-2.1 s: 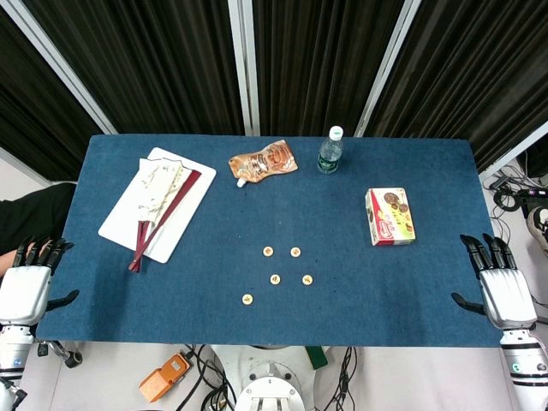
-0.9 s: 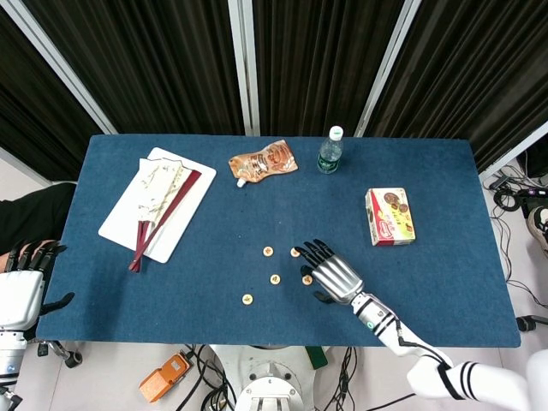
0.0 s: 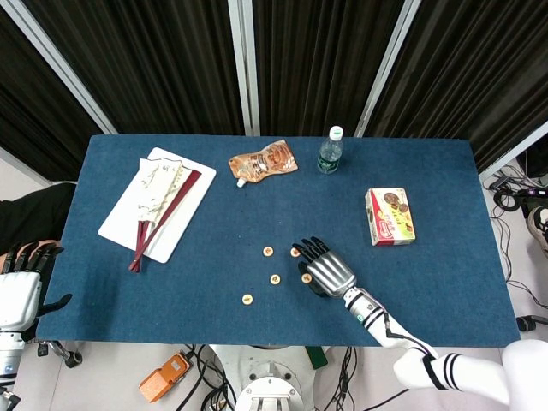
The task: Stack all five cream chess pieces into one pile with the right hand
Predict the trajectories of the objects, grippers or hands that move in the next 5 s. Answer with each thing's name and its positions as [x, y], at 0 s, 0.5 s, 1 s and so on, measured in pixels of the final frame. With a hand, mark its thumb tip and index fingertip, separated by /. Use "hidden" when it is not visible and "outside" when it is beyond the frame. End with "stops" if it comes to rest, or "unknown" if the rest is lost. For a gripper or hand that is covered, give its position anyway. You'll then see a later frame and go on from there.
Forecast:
cream chess piece: [307, 278] [291, 254] [277, 251] [268, 251] [268, 251] [268, 251] [268, 251] [268, 251] hidden [268, 251] [268, 251]
cream chess piece: [275, 279] [275, 279] [275, 279] [275, 279] [275, 279] [275, 279] [275, 279] [275, 279] [269, 251] stops
right robot hand: [309, 284]/[302, 271] [294, 260]/[287, 247] [280, 257]/[273, 245] [271, 257]/[264, 244] [270, 259]/[260, 244] [281, 293]/[262, 272] [277, 287]/[265, 271] [277, 284]/[269, 272] [272, 258]/[265, 245] [273, 253]/[266, 240] [269, 257]/[262, 243]

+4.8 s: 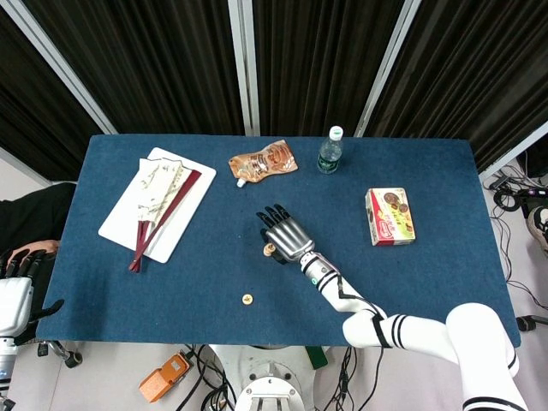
cream chess piece: [247, 299] [247, 299] [247, 299] [247, 299] [247, 299] [248, 274] [266, 248] stops
right robot hand: [272, 254]/[265, 241] [265, 261]/[256, 246] [254, 294]/[237, 277] [252, 306]/[233, 287] [250, 305]/[235, 289] [251, 280]/[242, 268] [268, 255]/[261, 241] [272, 253]/[265, 240] [272, 253]/[265, 240] [293, 256]/[284, 238] [302, 259]/[294, 240]

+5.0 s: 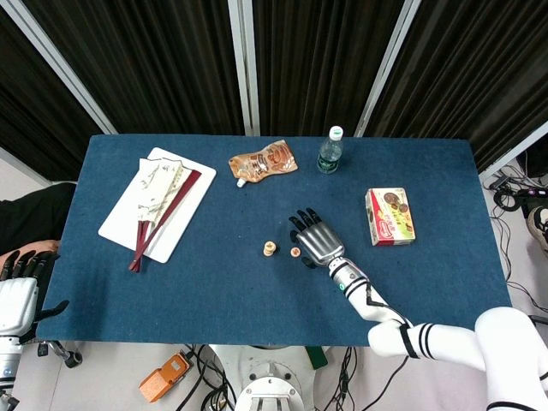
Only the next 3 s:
cream chess piece: [295, 252] [295, 252] [293, 247] [276, 246] [270, 245] stops
left robot hand: [68, 301]/[59, 255] [67, 302]/[57, 256] [67, 302]/[57, 255] [65, 303]/[55, 257] [66, 302]/[56, 256] [67, 301]/[57, 255] [77, 296]/[70, 250]
right robot hand: [302, 259]/[294, 240] [297, 259]/[290, 244] [294, 254]/[288, 241] [277, 252]/[271, 239] [271, 251]/[264, 238] [273, 249]/[265, 233] [352, 242]/[345, 195]

